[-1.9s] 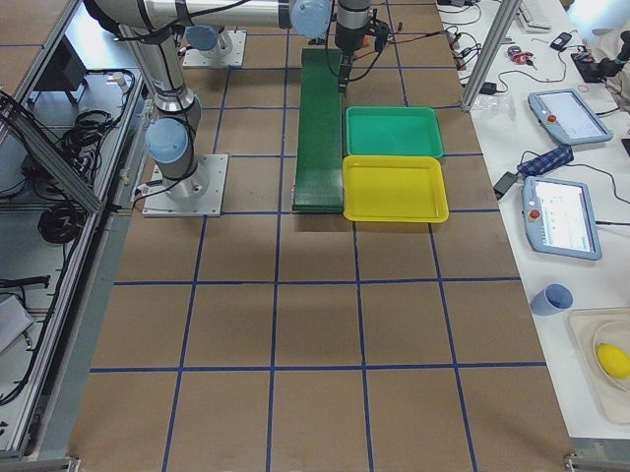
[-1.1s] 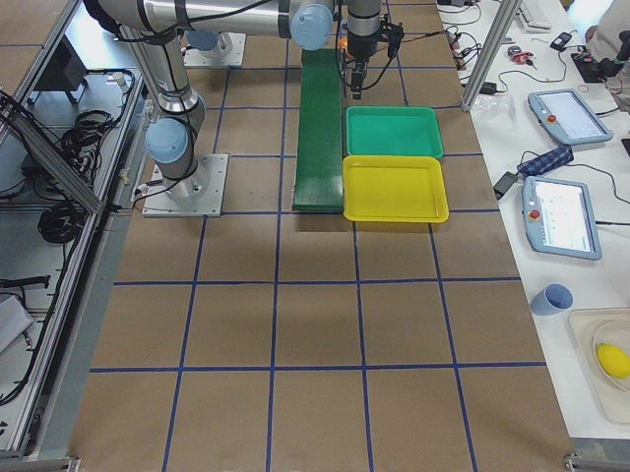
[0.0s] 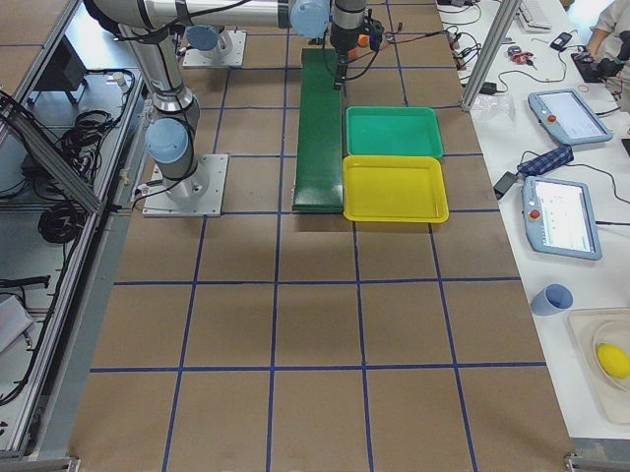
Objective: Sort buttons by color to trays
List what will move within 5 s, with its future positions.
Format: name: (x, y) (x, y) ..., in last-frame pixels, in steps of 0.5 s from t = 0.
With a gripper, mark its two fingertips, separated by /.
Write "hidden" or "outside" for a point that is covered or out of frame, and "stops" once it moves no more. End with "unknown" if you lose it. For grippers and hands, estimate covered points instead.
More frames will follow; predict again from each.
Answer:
robot's left gripper: outside outside outside outside/(362, 9) (360, 15)/(368, 26) (360, 21)/(369, 31) (359, 25)/(368, 36) stops

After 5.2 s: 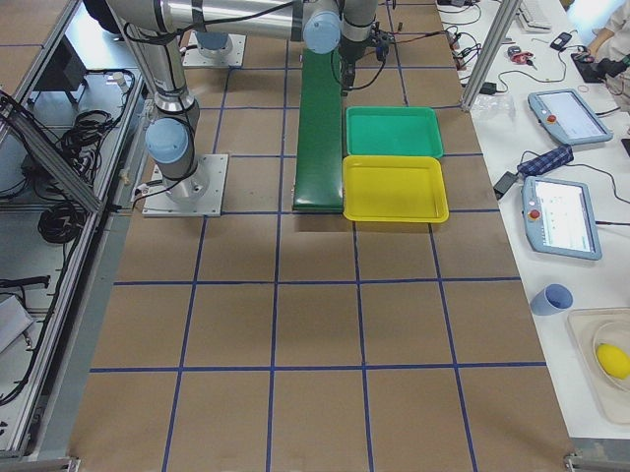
plain orange cylinder: hidden hidden hidden (325, 48) (325, 51) (325, 54) (325, 57) (325, 60) (325, 63) (325, 66) (325, 70)
robot's left gripper: (360, 24)/(366, 35) (351, 28)/(354, 40) (329, 35)/(330, 47) (324, 39)/(324, 51) (324, 39)/(324, 52) (330, 29)/(329, 42) (344, 7)/(349, 19) (351, 14)/(359, 24) (351, 29)/(359, 39) (349, 34)/(357, 45) (349, 37)/(356, 49)

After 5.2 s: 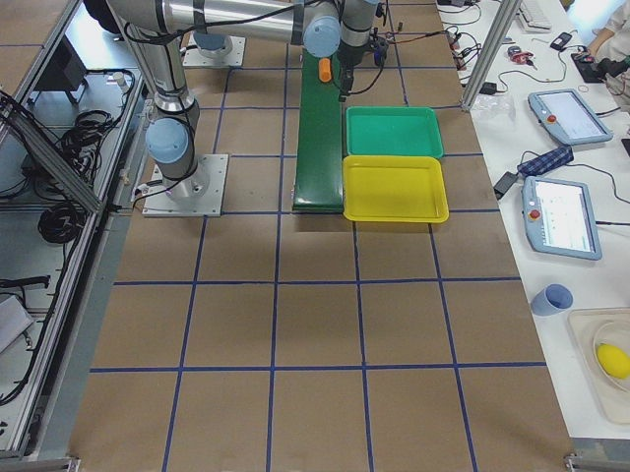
plain orange cylinder: (325, 71) (325, 74) (324, 77) (321, 80) (322, 84) (322, 87) (321, 90) (321, 94) (321, 98) (321, 102) (321, 105)
robot's left gripper: (348, 38)/(356, 49) (348, 39)/(355, 50) (347, 40)/(354, 51) (348, 37)/(354, 48) (352, 25)/(357, 35) (342, 29)/(344, 41) (334, 37)/(333, 49) (332, 42)/(330, 54) (330, 40)/(327, 53) (339, 12)/(336, 25) outside/(346, 1)

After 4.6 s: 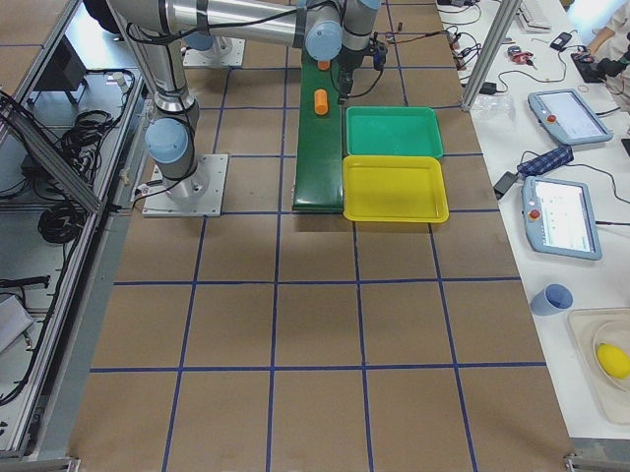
plain orange cylinder: (321, 102) (321, 106) (321, 109) (321, 113) (320, 118) (320, 122) (320, 126) (320, 130) (320, 134) (320, 138) (320, 143)
orange cylinder with white print: (324, 59) (324, 63) (324, 66) (324, 69) (324, 72) (324, 75) (324, 78) (323, 82) (323, 85) (323, 89) (323, 93)
robot's left gripper: (341, 6)/(339, 19) outside outside/(349, 8) (352, 14)/(348, 24) (351, 21)/(348, 29) (352, 20)/(350, 25) (353, 14)/(352, 19) (335, 28)/(335, 33) (324, 43)/(324, 48) (323, 49)/(323, 54) (323, 46)/(323, 54)

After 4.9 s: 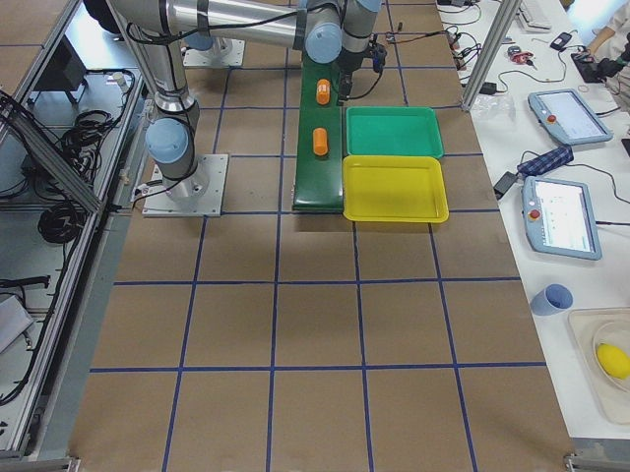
plain orange cylinder: (320, 142) (320, 146) (320, 150) (320, 155) (320, 160) (320, 165) (320, 170) (319, 175) (319, 180) (319, 186) (319, 191)
orange cylinder with white print: (323, 91) (323, 96) (323, 100) (323, 104) (323, 108) (323, 111) (322, 115) (322, 120) (322, 124) (322, 128) (322, 132)
yellow push button: hidden (322, 61) (322, 63) (322, 66) (322, 69) (322, 73) (321, 77) (321, 81) (321, 84) (321, 88) (321, 91)
robot's left gripper: (322, 49)/(322, 55) (326, 36)/(326, 47) (330, 15)/(329, 26) (323, 18)/(323, 30) (319, 25)/(320, 37) (316, 33)/(319, 44) (319, 38)/(320, 43) (329, 26)/(330, 31) (339, 18)/(340, 24) (335, 36)/(335, 41) (330, 45)/(330, 50)

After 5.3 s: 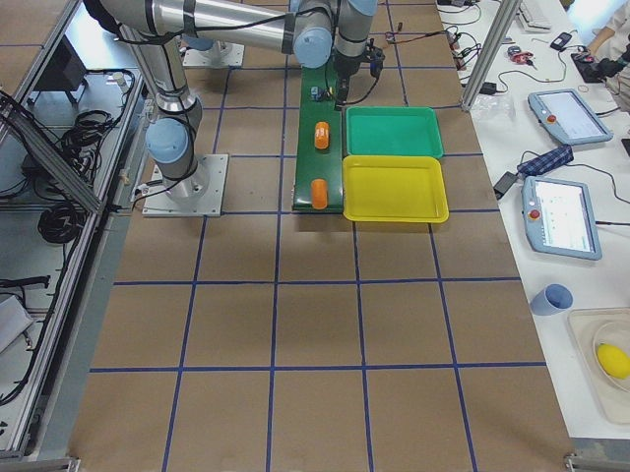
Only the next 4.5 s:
plain orange cylinder: (319, 194) (320, 212) (320, 228) (320, 239) (321, 251) stops
orange cylinder with white print: (322, 135) (322, 140) (322, 145) (322, 149) (322, 154) (322, 159) (322, 164) (322, 168) (322, 173) (322, 177)
yellow push button: (321, 93) (321, 98) (321, 103) (321, 106) (321, 110) (321, 114) (321, 118) (321, 122) (321, 126) (321, 131)
robot's left gripper: (328, 47)/(328, 52) (331, 36)/(331, 48) (338, 14)/(340, 25) (333, 4)/(335, 15) (329, 11)/(329, 23) (328, 18)/(326, 30) (327, 25)/(326, 32) (332, 19)/(331, 24) (341, 11)/(342, 16) (341, 27)/(342, 32)
robot's right gripper: (339, 89)/(337, 109) (331, 95)/(329, 116) (330, 103)/(327, 124) (331, 103)/(327, 125) (330, 105)/(327, 127) (333, 108)/(330, 130) (336, 109)/(334, 131) (332, 117)/(329, 138) (328, 122)/(325, 144) (329, 124)/(325, 145)

